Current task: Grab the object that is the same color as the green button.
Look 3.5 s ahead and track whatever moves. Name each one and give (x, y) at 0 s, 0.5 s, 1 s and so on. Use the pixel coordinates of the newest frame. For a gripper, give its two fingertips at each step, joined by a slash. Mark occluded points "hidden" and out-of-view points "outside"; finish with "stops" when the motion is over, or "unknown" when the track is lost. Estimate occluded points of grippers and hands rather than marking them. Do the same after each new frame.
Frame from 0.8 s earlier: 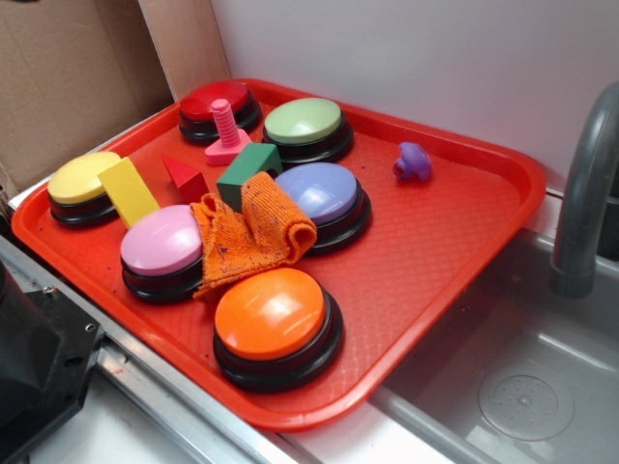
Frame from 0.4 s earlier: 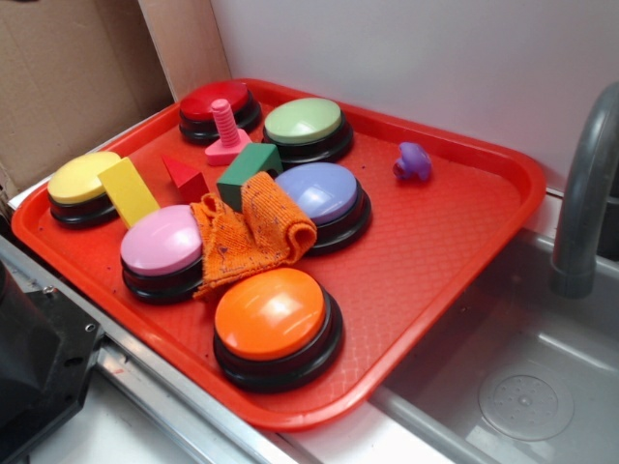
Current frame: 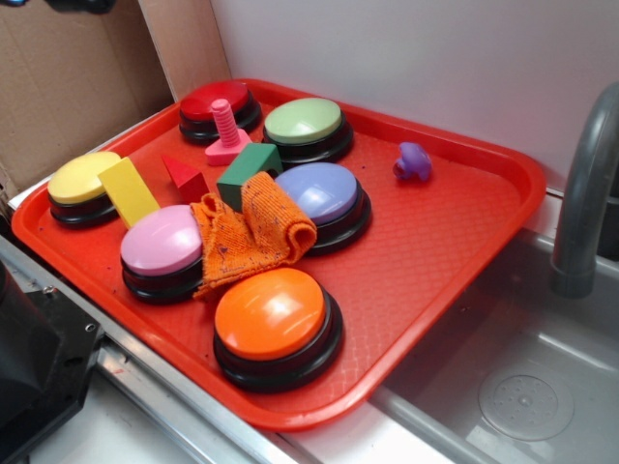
robot's right gripper: (28, 8)/(93, 13) (115, 49)/(191, 49) (163, 87)/(235, 76) (199, 115)/(265, 102) (224, 145)/(287, 135) (236, 164)/(297, 156) (239, 179)/(292, 174) (239, 171)/(287, 168)

